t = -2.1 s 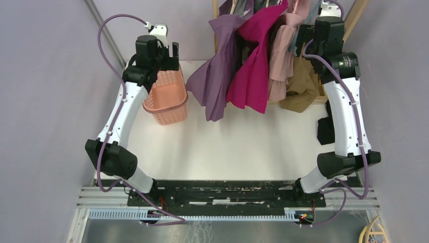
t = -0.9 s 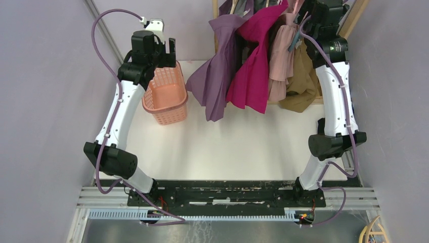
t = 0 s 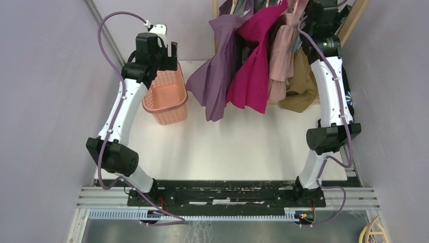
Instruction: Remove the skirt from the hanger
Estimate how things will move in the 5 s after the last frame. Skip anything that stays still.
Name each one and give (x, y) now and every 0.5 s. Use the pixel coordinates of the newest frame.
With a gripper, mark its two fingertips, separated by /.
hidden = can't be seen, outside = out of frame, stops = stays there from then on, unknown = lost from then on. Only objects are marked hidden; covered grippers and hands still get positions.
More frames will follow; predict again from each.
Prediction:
brown skirt: (302, 79) (303, 77) (305, 75) (305, 74) (305, 72) (306, 68) stops
robot's right gripper: (316, 10)/(334, 19) (325, 13)/(343, 22) (326, 9)/(346, 17) (322, 6)/(339, 13) (322, 10)/(333, 15) (321, 11)/(332, 15) (320, 0)/(331, 3) outside outside/(342, 3) (319, 12)/(329, 18) (316, 19)/(325, 25)

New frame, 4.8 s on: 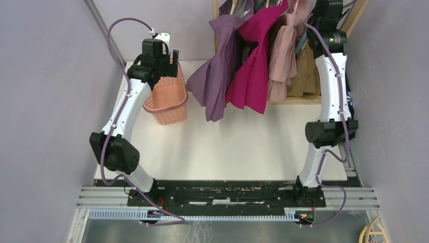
brown skirt: (305, 67) (305, 67) (305, 67) (306, 67) (306, 67) (306, 68) (308, 69) (309, 68) (301, 76) (295, 92) (296, 100)
blue hanger: (310, 21) hidden hidden hidden hidden hidden (318, 23) hidden (319, 48) (313, 73) (321, 82)
purple garment: (216, 66) (216, 66) (216, 66) (216, 66) (216, 66) (216, 66) (216, 66) (216, 66) (216, 66) (217, 66) (236, 68)
magenta garment: (253, 59) (253, 59) (253, 59) (253, 59) (253, 59) (253, 59) (253, 59) (253, 59) (253, 59) (254, 59) (263, 58)
robot's left gripper: (155, 67)/(174, 69) (155, 66)/(173, 68) (155, 67)/(173, 69) (155, 67)/(173, 69) (155, 67)/(173, 69) (157, 68)/(174, 70) (158, 68)/(176, 70) (162, 68)/(179, 71) (170, 68)/(186, 71) (196, 72)/(209, 78) (243, 74)/(254, 88)
robot's right gripper: (318, 14)/(327, 20) (314, 28)/(323, 33) (319, 31)/(322, 32) (321, 28)/(323, 29) (323, 24)/(325, 24) (321, 20)/(323, 21) (322, 24)/(324, 24) (327, 46)/(329, 47) (316, 65)/(318, 66) (312, 100)/(313, 100) (320, 105)/(322, 105)

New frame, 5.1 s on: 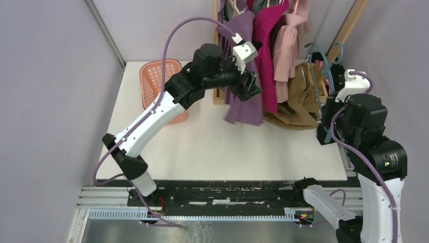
brown skirt: (296, 101) (296, 106) (296, 112) (289, 121) (280, 132) (279, 136) (278, 140) stops
blue hanger: (324, 83) (323, 85) (323, 87) (314, 90) (307, 94) stops
purple garment: (241, 68) (238, 66) (235, 64) stops
light pink garment: (287, 51) (288, 51) (288, 51) (288, 47) (288, 42) stops
robot's left gripper: (252, 75)/(262, 90) (262, 86)/(271, 103) (269, 92)/(275, 115) (268, 92)/(276, 113) (260, 78)/(271, 100) (271, 74)/(281, 98) (277, 74)/(288, 98) (267, 78)/(279, 100) (261, 70)/(274, 93) (270, 68)/(282, 90) (278, 75)/(284, 85)
robot's right gripper: (323, 106)/(325, 106) (327, 110)/(329, 110) (325, 112)/(327, 112) (316, 118)/(318, 117) (313, 123)/(315, 122) (315, 126)/(317, 125) stops

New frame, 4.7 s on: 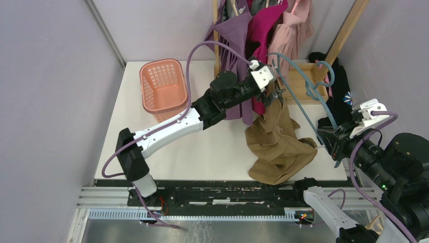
brown skirt: (279, 140) (278, 140) (276, 136) (270, 128) (266, 125) (269, 129) (269, 130) (268, 126) (266, 121) (264, 117) (263, 115)
blue hanger: (309, 97) (308, 96) (306, 94) (302, 90) (300, 87) (307, 64) (309, 41) (305, 30) (300, 21) (291, 14) (283, 11)
magenta garment: (260, 56) (260, 56) (259, 56) (256, 55) (254, 55) (253, 55) (253, 55) stops
robot's left gripper: (273, 67)/(286, 89) (280, 79)/(280, 79) (273, 67)/(273, 67) (265, 59)/(265, 59) (263, 56)/(263, 56) (257, 68)/(257, 68) (260, 70)/(260, 70) (259, 71)/(259, 71) (254, 73)/(254, 73) (252, 74)/(252, 74) (249, 76)/(249, 76)
robot's right gripper: (317, 127)/(319, 126) (316, 126)/(318, 126) (315, 124)/(317, 123) (309, 119)/(311, 119) (307, 118)/(309, 117) (312, 100)/(314, 99) (303, 78)/(305, 77) (295, 60)/(296, 60) (291, 43)/(292, 42) (282, 40)/(283, 40) (270, 41)/(271, 40)

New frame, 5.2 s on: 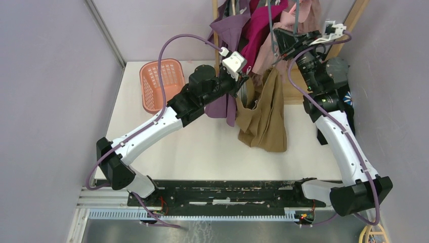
brown skirt: (263, 113) (269, 121) (253, 121) (205, 93) (171, 66) (152, 65) (136, 51) (153, 51) (161, 64) (161, 78) (165, 88)
blue hanger: (285, 8) (295, 5) (317, 8) (328, 14) (325, 17) (321, 16) (317, 13) (315, 12) (316, 13) (316, 14) (317, 16)
purple garment: (225, 65) (224, 65) (221, 64) (215, 58) (211, 55) (209, 57) (208, 60) stops
light pink garment: (281, 40) (279, 43) (279, 44) (279, 47) stops
robot's left gripper: (248, 76)/(248, 76) (247, 77)/(247, 77) (241, 62)/(241, 62) (187, 11)/(187, 11) outside outside outside outside (141, 8)/(141, 8) (148, 43)/(148, 43) (156, 57)/(156, 57)
robot's right gripper: (276, 29)/(277, 28) (290, 5)/(291, 4) (309, 13)/(311, 12) (315, 41)/(317, 41) (313, 45)/(315, 45) (311, 47)/(313, 47) (306, 46)/(308, 46) (307, 45)/(309, 45) (306, 46)/(307, 46) stops

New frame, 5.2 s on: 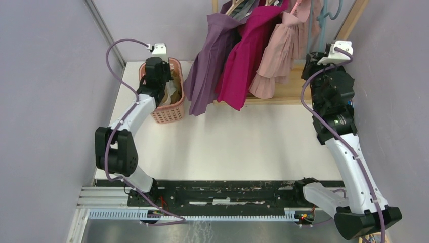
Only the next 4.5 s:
blue hanger: (318, 18) (327, 29) (325, 14) hidden hidden hidden hidden hidden (327, 3) hidden
robot's left gripper: (165, 68)/(165, 68) (160, 85)/(177, 84) (163, 72)/(183, 72) (157, 74)/(178, 74) (159, 77)/(179, 78) (161, 79)/(181, 80) (162, 79)/(182, 80) (161, 80)/(181, 81) stops
robot's right gripper: (309, 54)/(311, 54) (320, 68)/(322, 68) (319, 60)/(321, 60) (314, 36)/(316, 36) (325, 26)/(327, 26) (326, 24)/(328, 25) (325, 27)/(329, 28) (324, 24)/(341, 27) (328, 9)/(346, 13) (298, 2)/(312, 4)

